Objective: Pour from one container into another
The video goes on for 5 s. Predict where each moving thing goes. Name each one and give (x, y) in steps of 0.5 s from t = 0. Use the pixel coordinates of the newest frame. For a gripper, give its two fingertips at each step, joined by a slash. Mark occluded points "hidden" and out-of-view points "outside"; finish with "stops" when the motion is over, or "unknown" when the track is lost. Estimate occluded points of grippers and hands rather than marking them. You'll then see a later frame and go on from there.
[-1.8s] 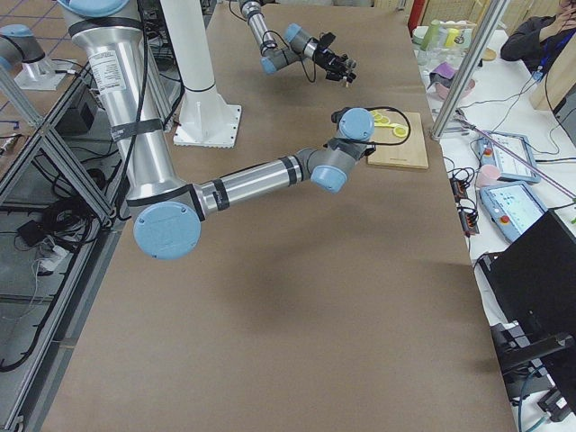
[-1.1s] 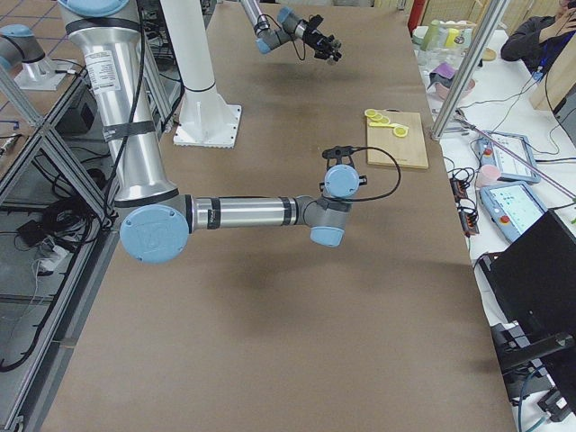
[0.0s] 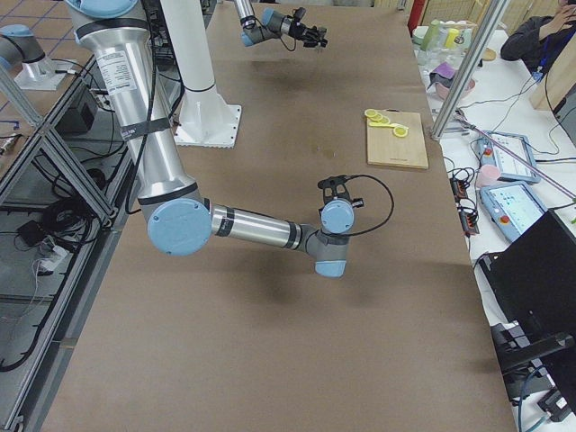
metal jigger: (320, 40) (316, 43) (312, 47) (311, 48) (313, 48) (322, 48) (330, 48) (333, 49) stops
robot's left gripper: (327, 44)/(326, 46) (319, 49)/(318, 51) (317, 51)/(317, 53) (317, 52)/(317, 54) (318, 50)/(318, 53) (327, 49)/(328, 51) (335, 49)/(336, 51) (338, 49)/(340, 52) (339, 50)/(340, 53) (337, 49)/(340, 54) (334, 47)/(339, 55)
robot's right gripper: (336, 206)/(349, 203) (337, 208)/(350, 204) (333, 207)/(346, 204) (325, 204)/(337, 202) (321, 205)/(333, 202) (318, 206)/(330, 204) (317, 206)/(330, 204) (313, 207)/(334, 203) (312, 207)/(335, 203) (312, 207)/(335, 202) (316, 208)/(339, 204)

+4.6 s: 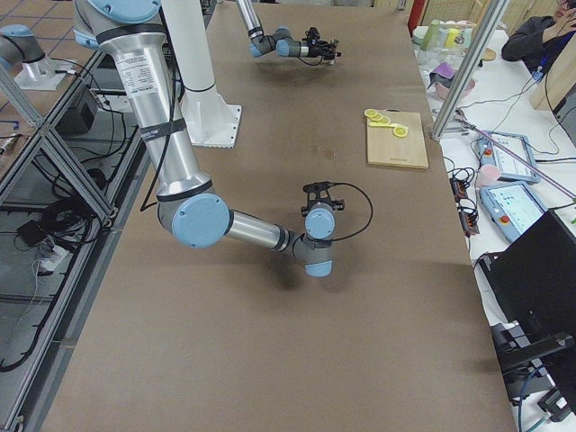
robot's left gripper: (336, 49)/(340, 55) (333, 47)/(338, 55) (320, 48)/(323, 57) (314, 47)/(315, 57) (319, 46)/(316, 56) (331, 32)/(325, 41) (338, 19)/(332, 27) (332, 17)/(327, 23) (324, 10)/(323, 15) (318, 3)/(316, 8) outside/(315, 2)
robot's right gripper: (312, 207)/(335, 202) (317, 208)/(340, 205) (323, 207)/(347, 204) (326, 201)/(349, 200) (326, 193)/(350, 194) (346, 181)/(372, 186) (382, 186)/(407, 198) (404, 207)/(422, 228) (405, 228)/(408, 254) (378, 239)/(372, 263) (342, 254)/(334, 281)

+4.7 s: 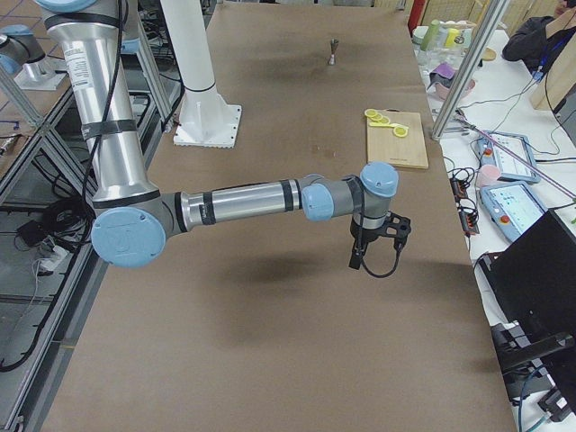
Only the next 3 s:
robot's left gripper: outside/(314, 6) outside outside outside outside stops
robot's right gripper: (362, 242)/(355, 267) (334, 263)/(327, 291) (332, 268)/(326, 298) (326, 276)/(322, 308) stops

